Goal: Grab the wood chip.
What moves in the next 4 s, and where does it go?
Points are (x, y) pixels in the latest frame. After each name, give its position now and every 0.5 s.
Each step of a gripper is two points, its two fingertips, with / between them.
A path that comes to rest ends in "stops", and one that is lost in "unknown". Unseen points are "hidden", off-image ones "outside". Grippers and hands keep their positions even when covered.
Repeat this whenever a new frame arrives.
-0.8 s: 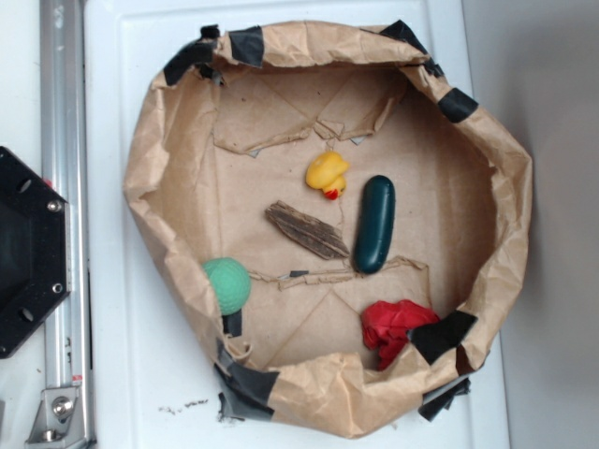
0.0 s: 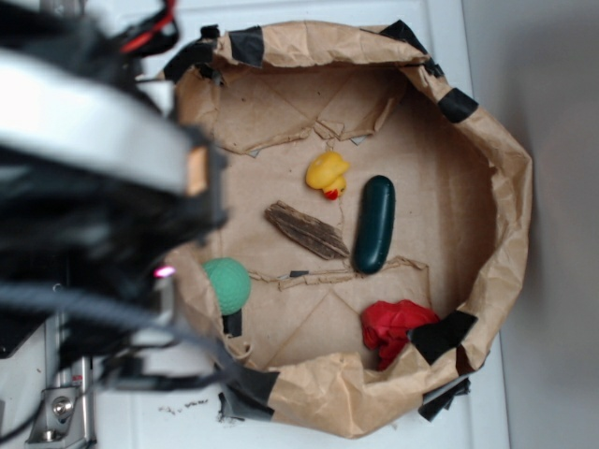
dark green toy cucumber: (375, 224) (375, 224) hidden hidden (409, 223) stops
green dimpled ball: (223, 285) (223, 285) (223, 285) (223, 285) (211, 280) (215, 274) (218, 248) (221, 202) (227, 203)
black robot gripper: (112, 178)/(198, 172) (233, 178)/(318, 181) (299, 194)/(379, 200) (325, 209)/(399, 217) (243, 189)/(314, 182) (264, 190)/(331, 185) (276, 190)/(342, 187) (277, 190)/(341, 188) (279, 194)/(339, 191)

